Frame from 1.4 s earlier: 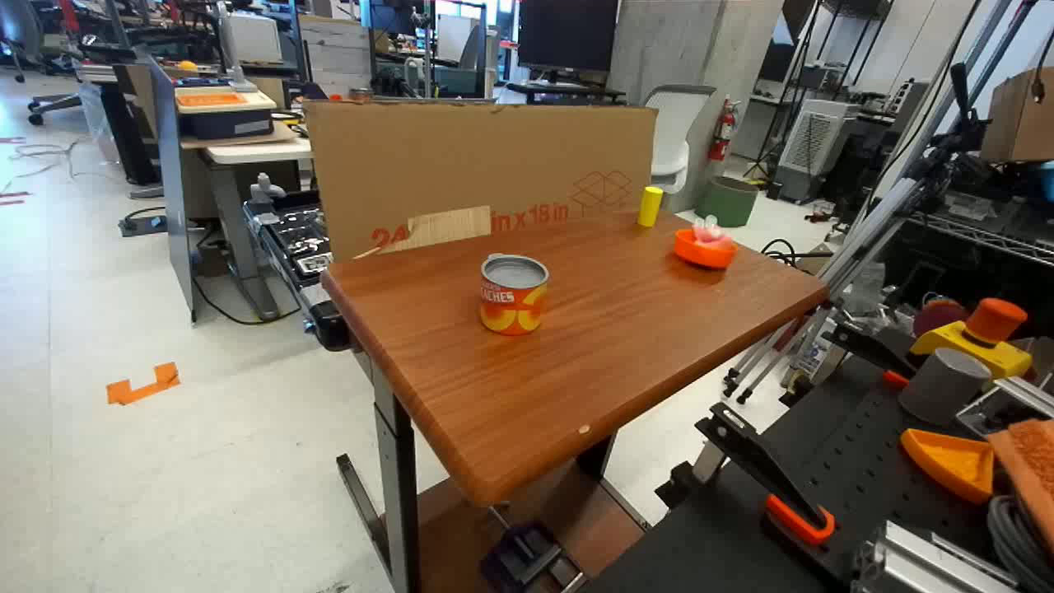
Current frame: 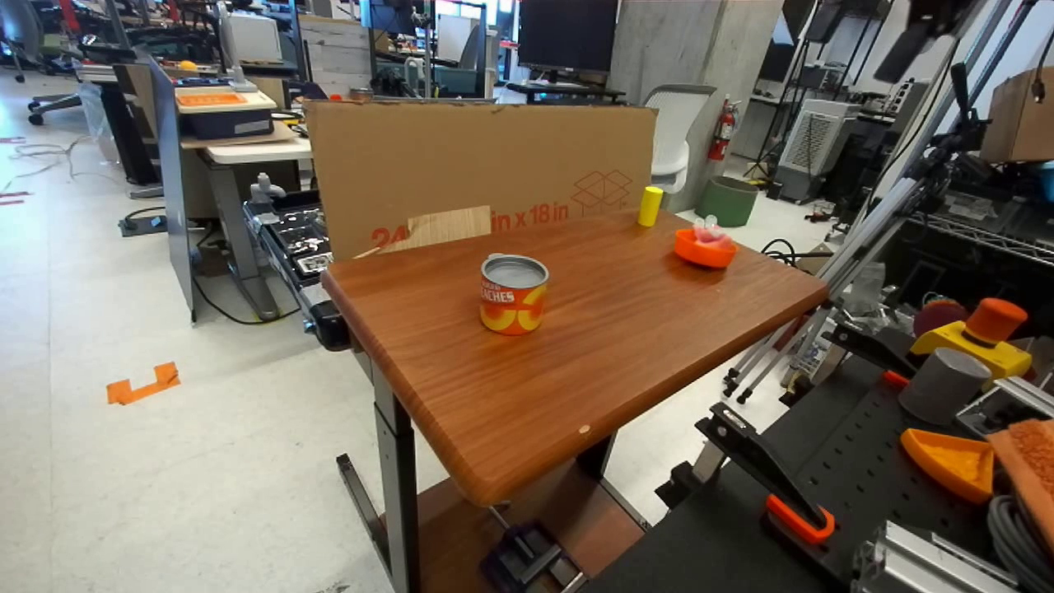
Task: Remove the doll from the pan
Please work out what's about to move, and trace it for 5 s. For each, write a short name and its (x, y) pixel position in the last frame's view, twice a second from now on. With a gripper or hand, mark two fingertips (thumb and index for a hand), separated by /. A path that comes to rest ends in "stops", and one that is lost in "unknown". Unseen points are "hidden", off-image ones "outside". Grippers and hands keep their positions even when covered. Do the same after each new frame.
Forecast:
pink plush doll: (710, 237) (710, 237) (710, 237) (710, 237) (710, 237) (710, 237) (721, 239) (731, 242) (714, 226) (677, 194) (580, 155)
gripper: (881, 80)/(815, 45) (775, 107)/(711, 80) (760, 160)/(699, 151) (766, 193)/(707, 194) (761, 220)/(701, 223) (753, 228)/(694, 232) (743, 237)/(708, 240) (735, 240)/(721, 241) (740, 221)/(725, 221) (715, 198)/(699, 194) (590, 156)/(574, 146)

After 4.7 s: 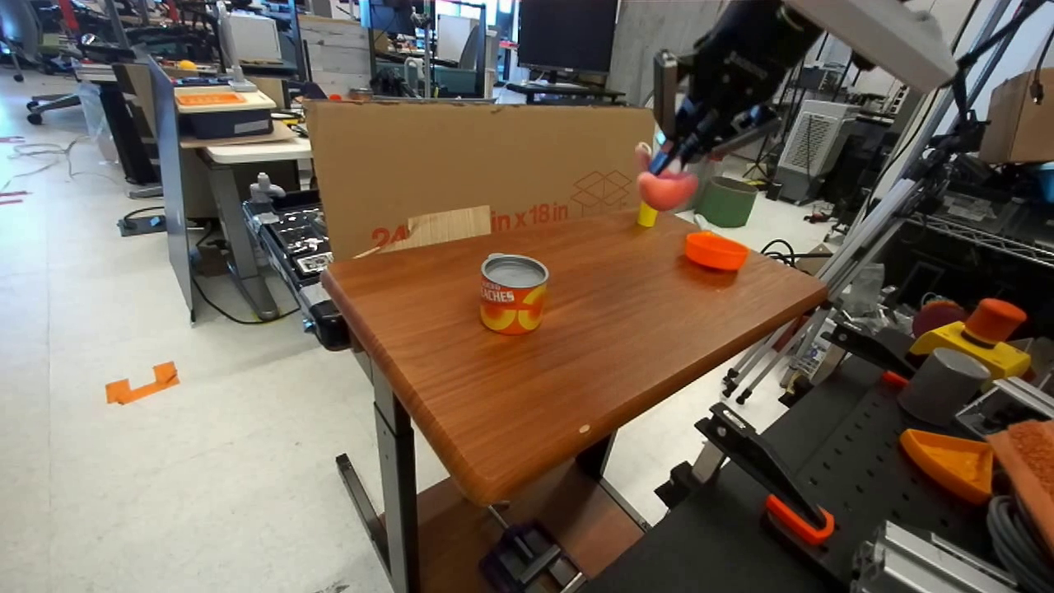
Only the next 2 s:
pink plush doll: (665, 183) (571, 164) (567, 201) (577, 238) (563, 242)
human hand: outside (1041, 253)/(1017, 267) (1041, 270)/(1010, 295) outside outside
gripper: (667, 179)/(650, 172) (577, 162)/(562, 153) (584, 215)/(572, 209) (591, 239)/(564, 229) (596, 180)/(543, 154)

